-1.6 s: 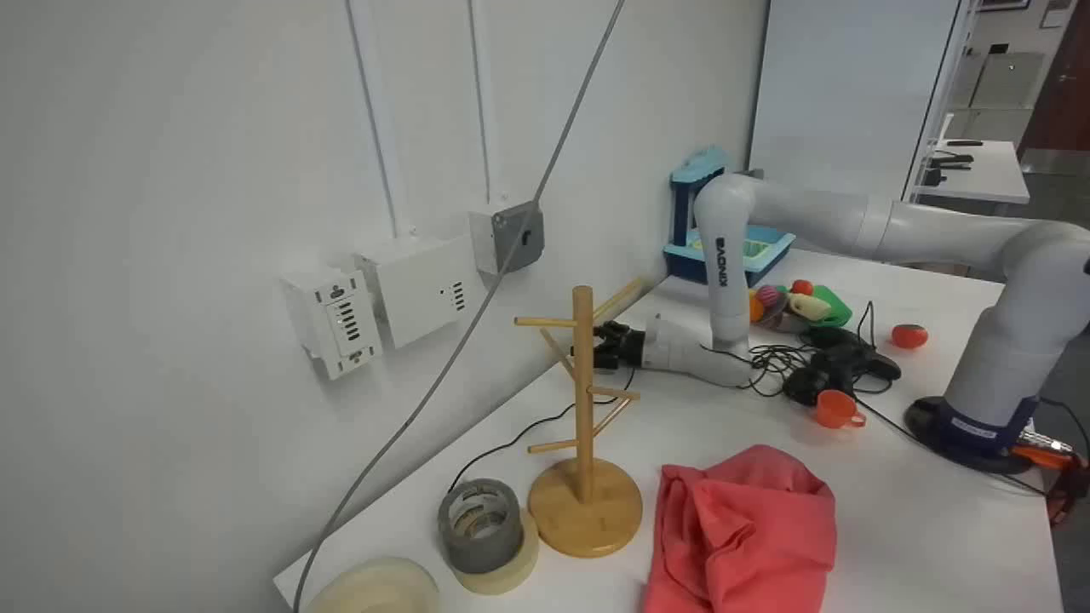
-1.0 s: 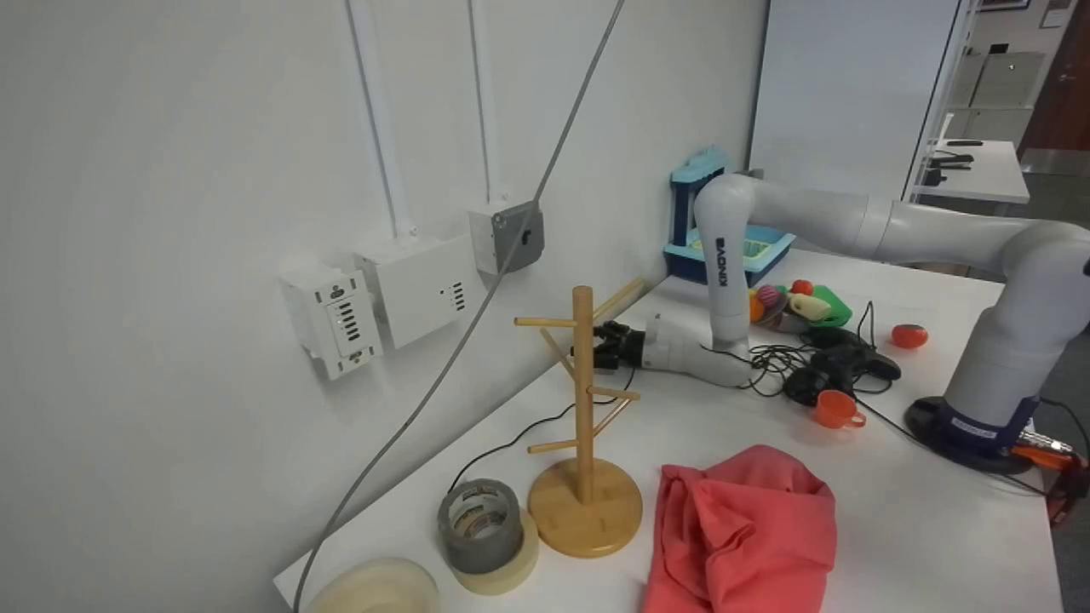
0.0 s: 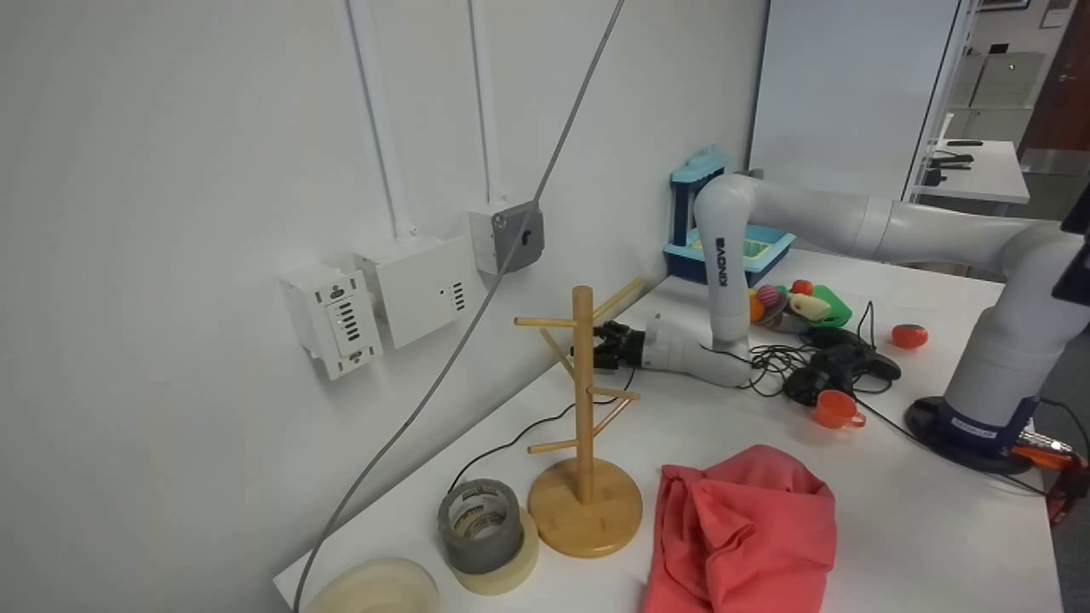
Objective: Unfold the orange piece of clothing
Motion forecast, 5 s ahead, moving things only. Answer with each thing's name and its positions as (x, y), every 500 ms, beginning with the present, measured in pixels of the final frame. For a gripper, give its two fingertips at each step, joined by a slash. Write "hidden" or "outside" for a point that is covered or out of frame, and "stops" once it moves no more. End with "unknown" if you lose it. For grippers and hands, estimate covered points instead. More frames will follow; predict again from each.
gripper: (1078, 229)/(1071, 291) (955, 306)/(932, 357) (933, 332)/(904, 380) (892, 407)/(872, 464) (806, 419)/(794, 475) (805, 426)/(793, 482) (768, 457)/(770, 514) (737, 472)/(741, 527) (717, 492)/(717, 532) (711, 502)/(712, 511) (728, 490)/(728, 493)

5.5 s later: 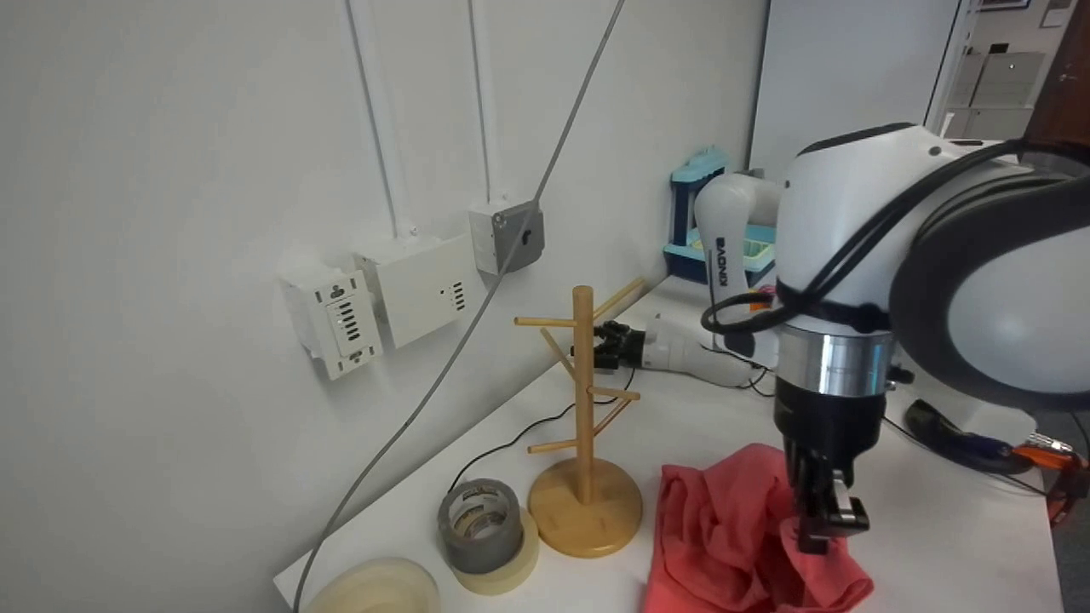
orange-red garment: (749, 545) (767, 554) (765, 558) (765, 559) (765, 559) (765, 559) (765, 559) (765, 559) (766, 556) (789, 553) (815, 552)
gripper: (808, 540)/(810, 543) outside outside (936, 533)/outside (865, 464)/(861, 542) (839, 479)/(826, 550) (811, 494)/(800, 555) (804, 511)/(800, 531) (819, 488)/(817, 493) (912, 467)/(910, 472) (974, 442)/(971, 452)

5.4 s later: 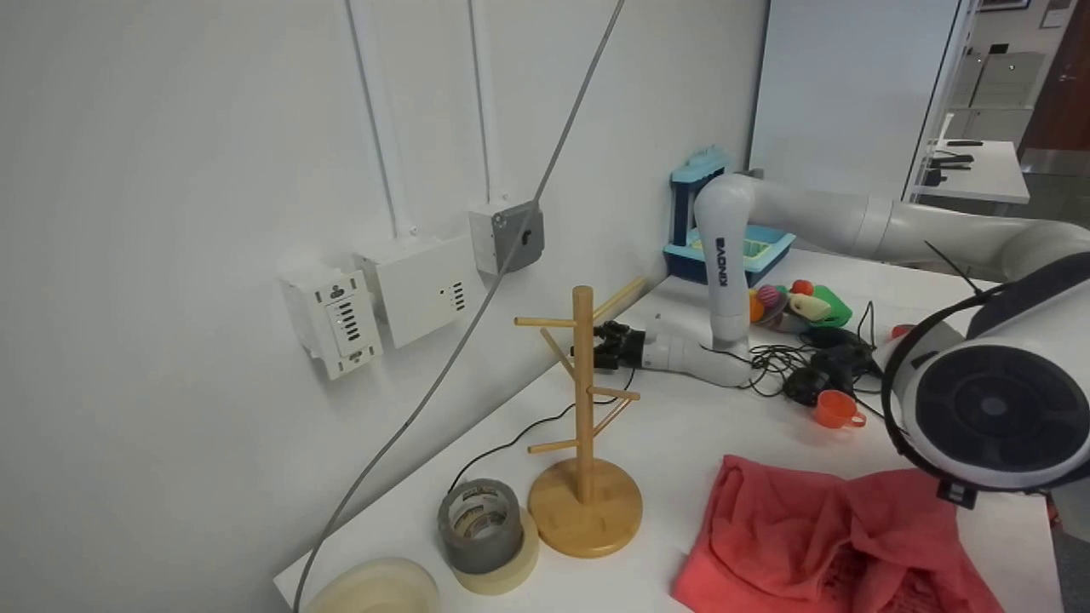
orange-red garment: (836, 550) (836, 550) (836, 550) (836, 550) (836, 550) (836, 550) (836, 550) (836, 550) (836, 550) (835, 541) (834, 524)
gripper: (969, 412)/(957, 459) (878, 413)/(853, 480) (826, 474)/(809, 538) (819, 532)/(813, 600) (826, 544)/outside (817, 562)/outside (827, 565)/outside (825, 578)/(824, 604) (817, 572)/(817, 575) (841, 461)/(842, 464) (817, 376)/(818, 379)

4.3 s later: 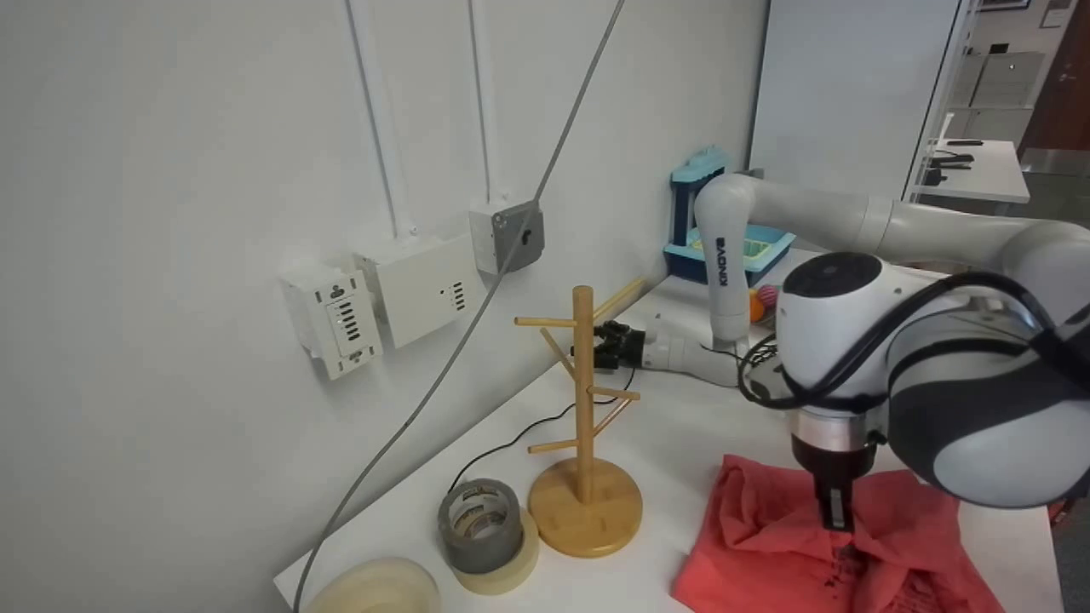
orange-red garment: (836, 548) (834, 533) (833, 514) (830, 519) (828, 524) stops
gripper: (831, 520)/(832, 523) (832, 405)/(833, 408) (798, 357)/(799, 360) (793, 324)/(801, 351) (806, 328)/(816, 387) (826, 359)/(828, 423) (838, 465)/(822, 529) (817, 535)/(782, 587) (819, 579)/outside outside outside

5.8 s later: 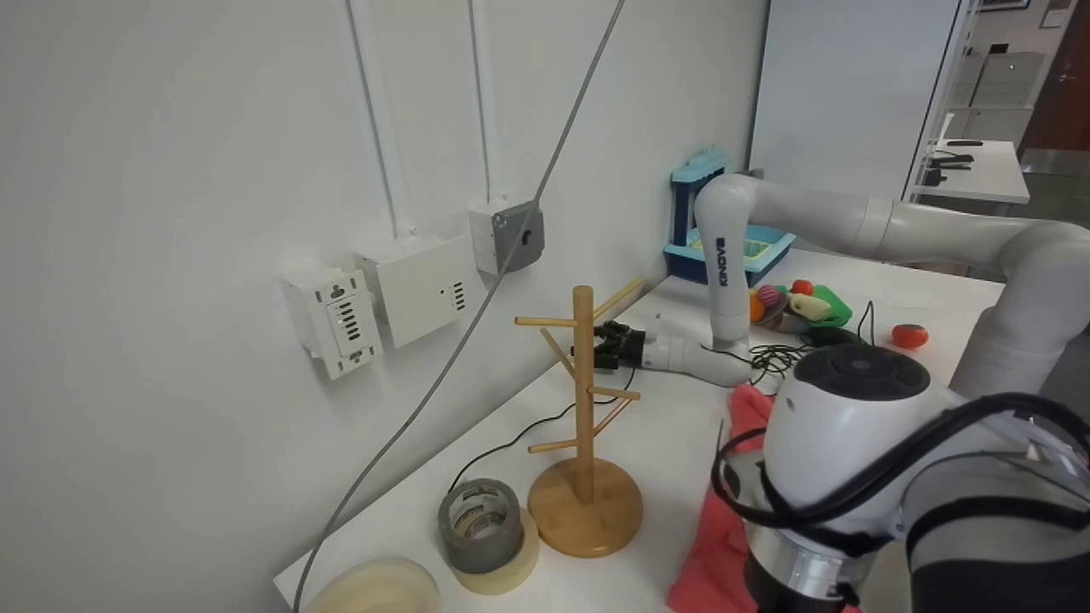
orange-red garment: (823, 528) (823, 528) (823, 528) (796, 539) (768, 551) stops
gripper: outside (835, 595)/outside (860, 603)/outside outside outside outside outside (825, 576)/outside (852, 578)/outside (854, 596)/outside (868, 607)/(868, 609)

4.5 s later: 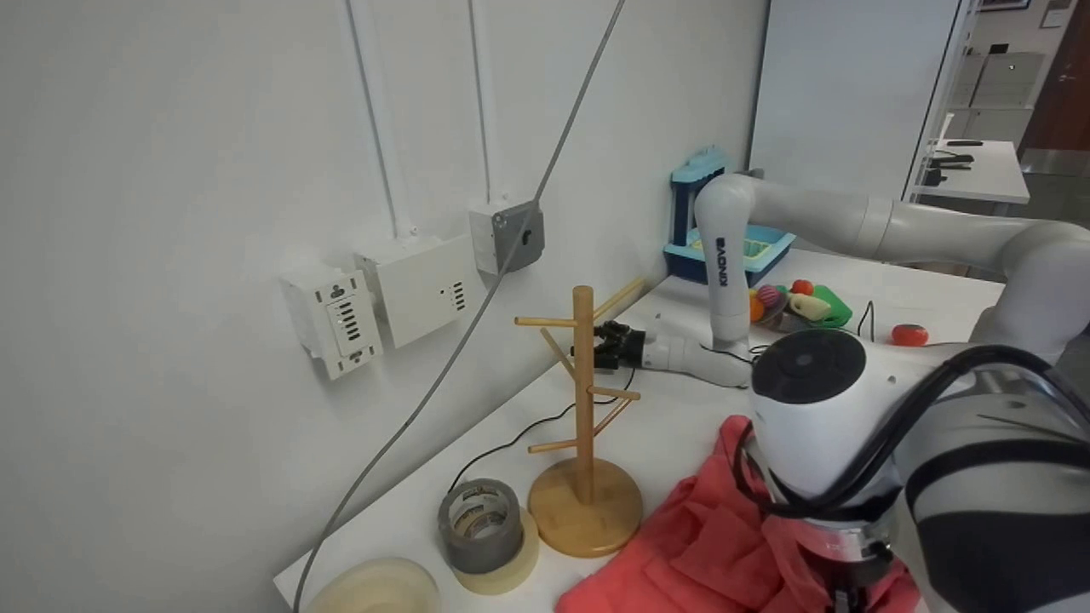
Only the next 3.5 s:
orange-red garment: (758, 553) (763, 552) (770, 550) (791, 555) stops
gripper: (854, 598)/outside (872, 607)/(872, 609) (979, 594)/(979, 596) outside outside (1088, 563)/outside (1088, 498)/(1061, 598) outside/(1049, 494)

